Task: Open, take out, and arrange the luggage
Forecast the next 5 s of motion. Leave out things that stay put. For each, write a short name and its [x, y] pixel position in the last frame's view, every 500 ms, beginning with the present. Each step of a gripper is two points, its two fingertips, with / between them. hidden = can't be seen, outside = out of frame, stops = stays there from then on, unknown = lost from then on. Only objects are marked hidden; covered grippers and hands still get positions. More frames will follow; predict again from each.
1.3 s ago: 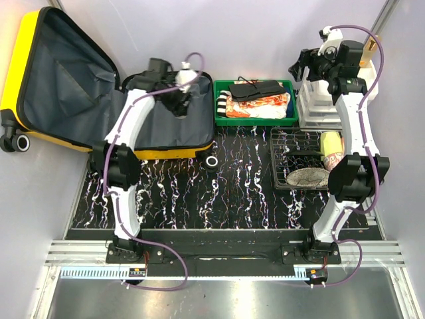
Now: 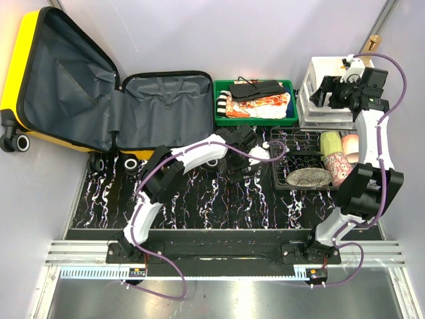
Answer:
small round black jar: [234, 173] [234, 173] [234, 173] [234, 173] [234, 173] [234, 173] [232, 170] [240, 136] [271, 112] [300, 94] [329, 75]
robot's left gripper: [234, 163]/[238, 182] [207, 116]/[218, 135] [171, 114]/[187, 126] [173, 115]/[188, 126] [173, 115]/[188, 126] [174, 117]/[189, 127] [176, 117]/[191, 128] [178, 111]/[193, 122] [190, 120]/[204, 124] [196, 129]/[209, 127] [196, 127]/[209, 125]
robot's right gripper: [311, 99]/[329, 98] [273, 115]/[287, 110] [232, 163]/[239, 150] [229, 175]/[235, 160] [231, 181]/[237, 165] [232, 180]/[239, 165] [231, 177]/[236, 166] [237, 145]/[244, 134] [272, 96]/[284, 87] [308, 83]/[323, 77] [325, 74]/[340, 70]

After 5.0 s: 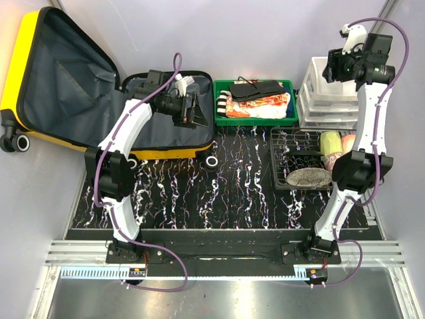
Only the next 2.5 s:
small round black jar: [329, 75] [327, 85] stops
robot's left gripper: [196, 127]/[209, 125] [196, 127]/[208, 125] [195, 127]/[208, 126] [190, 123]/[204, 125] [174, 94]/[191, 99] [153, 115]/[172, 119]
robot's right gripper: [325, 74]/[340, 70] [323, 85]/[337, 82] [321, 85]/[340, 81] [318, 83]/[335, 81] [292, 109]/[306, 109] [265, 145]/[278, 141]

